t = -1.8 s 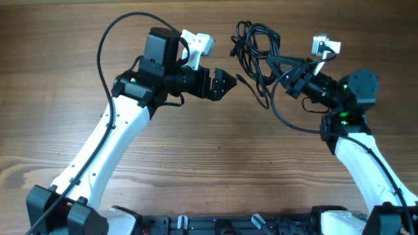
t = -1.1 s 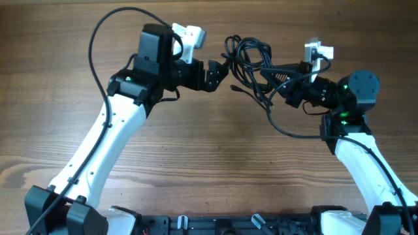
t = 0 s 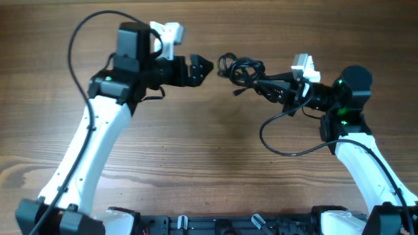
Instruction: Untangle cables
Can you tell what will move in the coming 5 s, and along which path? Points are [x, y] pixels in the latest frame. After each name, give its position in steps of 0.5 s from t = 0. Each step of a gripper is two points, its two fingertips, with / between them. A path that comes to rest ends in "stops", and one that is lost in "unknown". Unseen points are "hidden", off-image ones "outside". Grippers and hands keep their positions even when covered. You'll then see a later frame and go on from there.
black cable bundle: [242, 72] [242, 74] [241, 78] [241, 81] [241, 82] [241, 82] [240, 82] [239, 81] [236, 76] [233, 70] [231, 70]
robot's left gripper: [187, 64]/[213, 67] [187, 64]/[209, 61] [210, 76]/[233, 75] [211, 72]/[235, 72] [211, 69]/[229, 68] [210, 72]/[223, 71] [219, 76]/[227, 76] [222, 76]/[223, 76] [206, 63]/[206, 63] [201, 46]/[201, 46] [192, 40]/[192, 40]
robot's right gripper: [258, 80]/[258, 80] [258, 81]/[258, 80] [257, 84]/[257, 83] [257, 85]/[257, 84] [257, 85]/[257, 84] [257, 85]/[257, 84] [257, 84]/[257, 83] [257, 84]/[257, 83] [257, 83]/[258, 82] [257, 86]/[257, 86] [255, 93]/[255, 92]

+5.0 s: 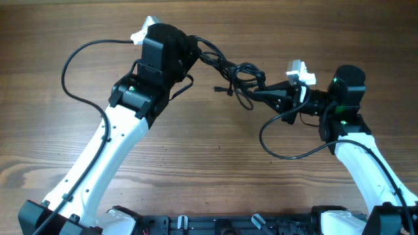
black cable bundle: [231, 70] [229, 75] [227, 85] [231, 90] [240, 89] [243, 82] [248, 79] [253, 78] [258, 76] [260, 73] [262, 70]
robot's left gripper: [192, 40]/[192, 40] [177, 44]/[177, 43] [161, 65]/[161, 65] [151, 89]/[154, 85] [138, 102]/[162, 75] [148, 98]/[181, 88] [160, 100]/[193, 90] [174, 93]/[203, 84] [186, 84]/[218, 80] [191, 86]/[222, 81] [207, 84]/[238, 82]
robot's right gripper: [255, 93]/[255, 92] [255, 93]/[255, 93] [254, 93]/[254, 93] [253, 91]/[254, 91] [256, 89]/[256, 88] [258, 80]/[258, 79] [260, 76]/[260, 76] [266, 60]/[266, 60] [270, 54]/[270, 54] [273, 52]/[272, 53] [273, 52]/[273, 52]

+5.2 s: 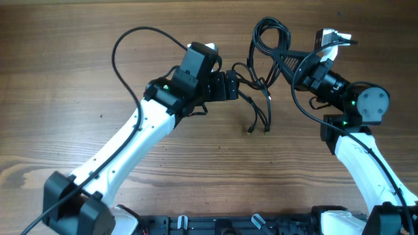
black cable bundle: [263, 69] [263, 67] [263, 65] [263, 65] [263, 66] [263, 67] [262, 69] [259, 76] [250, 86] stops
robot's left gripper: [208, 86]/[238, 83] [211, 79]/[240, 74] [212, 83]/[236, 79] [198, 93]/[209, 91] [176, 94]/[188, 93] [147, 95]/[164, 91] [143, 90]/[177, 81] [138, 79]/[175, 69] [159, 79]/[192, 64] [186, 90]/[205, 69] [204, 79]/[235, 75]
robot's right gripper: [273, 52]/[273, 52] [274, 52]/[274, 52] [275, 52]/[275, 52] [274, 53]/[274, 53] [274, 53]/[274, 53] [274, 53]/[274, 53] [274, 52]/[274, 52] [269, 63]/[269, 62] [261, 97]/[261, 96] [260, 102]/[260, 101] [260, 84]/[260, 83]

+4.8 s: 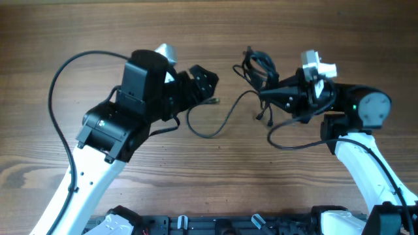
black cable bundle: [248, 85] [250, 88] [251, 90] [250, 91] [240, 98] [235, 107] [234, 111] [236, 111] stops
robot's left gripper: [192, 91]/[218, 78] [219, 68]/[251, 68] [246, 65]/[259, 64] [253, 63]/[254, 63] [237, 69]/[237, 69] [227, 83]/[227, 83] [228, 91]/[228, 91] [232, 90]/[232, 90] [237, 92]/[237, 92] [236, 90]/[236, 90] [227, 86]/[227, 86]
robot's right gripper: [259, 91]/[259, 90] [262, 84]/[262, 84] [258, 87]/[258, 87] [258, 87]/[258, 87] [257, 90]/[254, 81] [252, 92]/[253, 78] [251, 92]/[254, 77] [252, 89]/[253, 79] [253, 86]/[254, 81] [254, 82]/[254, 81] [255, 84]/[255, 84]

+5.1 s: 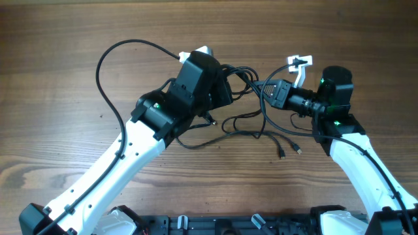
black cable bundle: [237, 110] [236, 112] [237, 113] [242, 110] [242, 110] [247, 106] [247, 106] [246, 109] [243, 111] [232, 112] [230, 110]
robot's left gripper: [227, 86]/[227, 86] [215, 91]/[215, 91] [225, 96]/[225, 96] [239, 92]/[239, 92] [239, 93]/[239, 93] [241, 94]/[241, 94] [240, 97]/[241, 97] [239, 97]/[239, 96] [230, 93]/[230, 93] [204, 93]/[204, 93] [172, 98]/[183, 96]
robot's right gripper: [255, 84]/[256, 84] [263, 68]/[273, 70] [253, 83]/[259, 70] [253, 85]/[256, 76] [255, 79]/[255, 79] [263, 81]/[263, 81] [264, 87]/[264, 87] [263, 91]/[263, 91] [260, 103]/[260, 103] [265, 89]/[270, 110] [265, 89]/[270, 110]

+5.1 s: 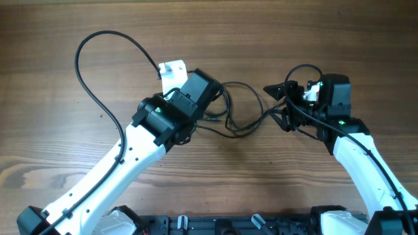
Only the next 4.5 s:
black cable bundle: [230, 109] [228, 108] [226, 107] [218, 105] stops
robot's left gripper: [167, 99]/[188, 96] [168, 116]/[204, 108] [166, 132]/[197, 113] [143, 116]/[173, 97] [137, 113]/[166, 93] [137, 119]/[167, 99] [138, 105]/[174, 106] stops
robot's right gripper: [265, 89]/[270, 110] [261, 88]/[271, 103] [250, 101]/[265, 98] [251, 97]/[270, 92] [235, 101]/[259, 93] [240, 108]/[258, 101] [238, 98]/[262, 90] [243, 102]/[268, 93] [247, 106]/[257, 103] [252, 104]/[252, 104]

